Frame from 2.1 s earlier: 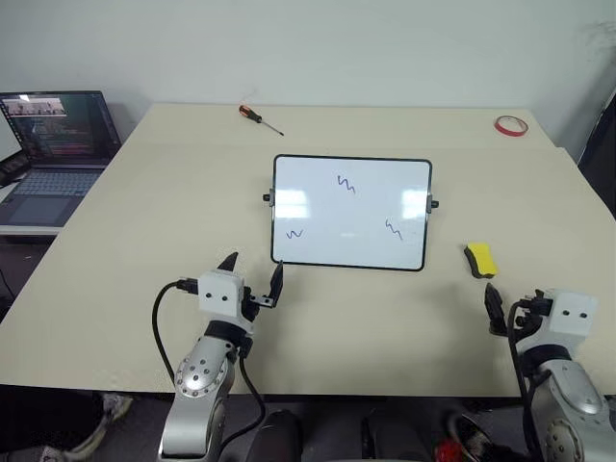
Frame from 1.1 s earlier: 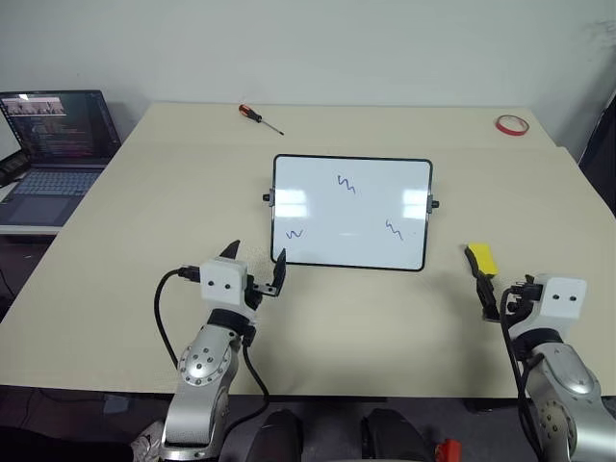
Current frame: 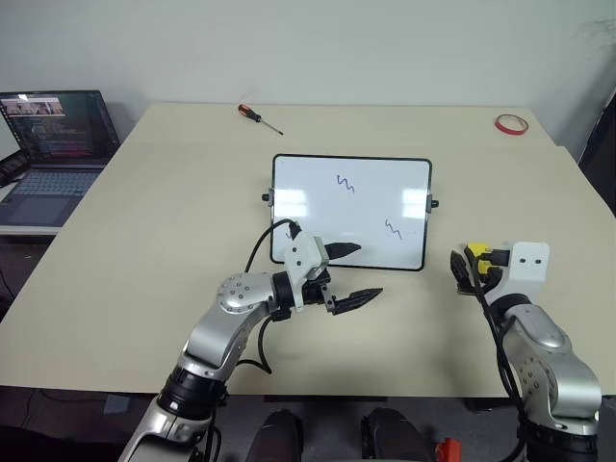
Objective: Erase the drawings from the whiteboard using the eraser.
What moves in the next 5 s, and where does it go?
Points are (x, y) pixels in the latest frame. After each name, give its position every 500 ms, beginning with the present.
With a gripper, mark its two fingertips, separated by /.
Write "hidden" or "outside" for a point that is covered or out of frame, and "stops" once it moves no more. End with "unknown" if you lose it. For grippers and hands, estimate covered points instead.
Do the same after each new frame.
left gripper: (361, 246)/(383, 289) (375, 242)/(392, 289) (381, 245)/(395, 293) (383, 244)/(397, 293) (383, 244)/(398, 292) (385, 241)/(399, 289) stops

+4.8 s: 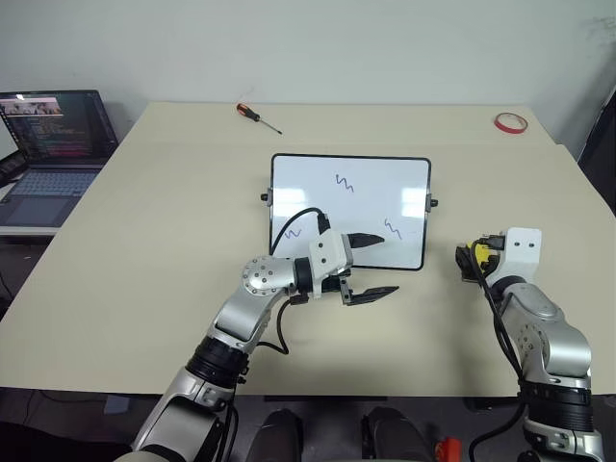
yellow and black eraser: (480, 261) (476, 258) (478, 254) (486, 249) (466, 243) (430, 235) (394, 227) (420, 255) (426, 242) (418, 214) (372, 180)
left gripper: (385, 239)/(399, 287) (384, 239)/(399, 287) (373, 232)/(391, 277) (354, 220)/(378, 261) (330, 216)/(359, 250) (326, 217)/(356, 249) (321, 218)/(354, 248) (323, 226)/(355, 256) (317, 224)/(351, 252) (289, 212)/(328, 234) (277, 207)/(319, 226)
right gripper: (457, 246)/(501, 246) (460, 246)/(491, 246) (463, 242)/(491, 242) (470, 235)/(498, 236) (451, 232)/(478, 231) (416, 230)/(440, 224) (381, 227)/(402, 217) (406, 254)/(428, 244) (408, 236)/(434, 228) (401, 208)/(426, 202) (355, 177)/(380, 169)

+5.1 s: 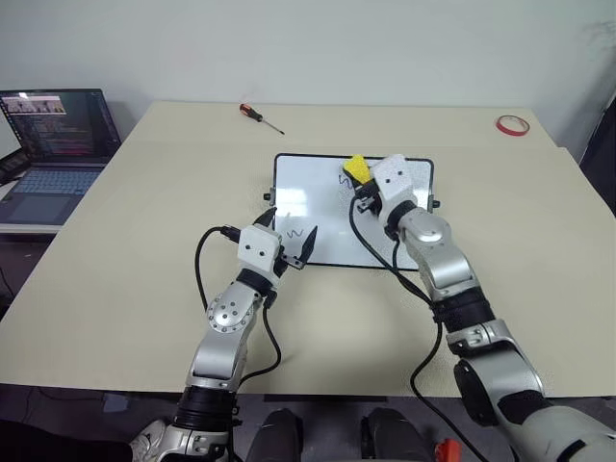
yellow and black eraser: (360, 173) (340, 179) (350, 178) (365, 196) (380, 208) (356, 214) (309, 213) (296, 217) (299, 219) (303, 220) (306, 237)
left gripper: (276, 207)/(318, 225) (280, 209)/(320, 228) (287, 211)/(326, 230) (291, 210)/(329, 229) (290, 216)/(329, 236) (273, 245)/(312, 260) (259, 257)/(298, 269) (254, 258)/(294, 269) (257, 257)/(297, 269) (262, 256)/(301, 268) (262, 253)/(302, 265)
right gripper: (344, 170)/(368, 162) (327, 180)/(348, 168) (337, 179)/(358, 167) (353, 198)/(373, 185) (366, 209)/(388, 198) (339, 214)/(361, 202) (297, 218)/(311, 201) (286, 224)/(296, 206) (289, 225)/(299, 208) (293, 227)/(303, 210) (295, 244)/(302, 225)

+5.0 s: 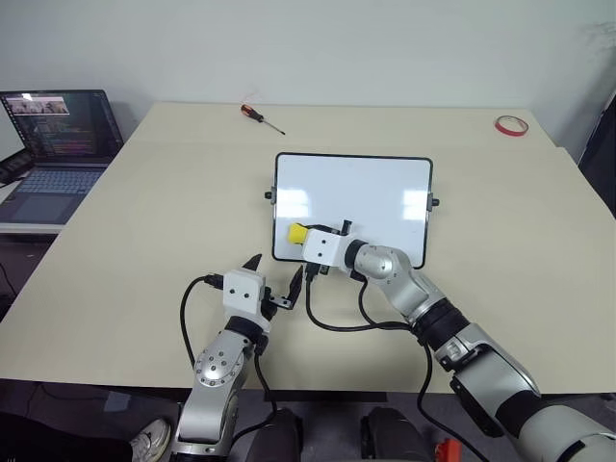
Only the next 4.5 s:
yellow and black eraser: (306, 237) (310, 231) (324, 226) (371, 228) (450, 236) (480, 263) (485, 271) stops
left gripper: (262, 253)/(302, 265) (266, 252)/(306, 264) (267, 250)/(308, 262) (288, 243)/(323, 263) (340, 227)/(363, 267) (401, 247)/(409, 294) (392, 246)/(399, 292) (390, 244)/(398, 289) (333, 212)/(356, 250) (257, 219)/(299, 234)
right gripper: (295, 244)/(302, 225) (299, 239)/(309, 220) (312, 231)/(325, 215) (357, 229)/(376, 217) (434, 230)/(460, 226) (463, 257)/(490, 251) (468, 264)/(495, 259) (467, 269)/(507, 262) (475, 249)/(525, 249) (511, 267)/(569, 271)

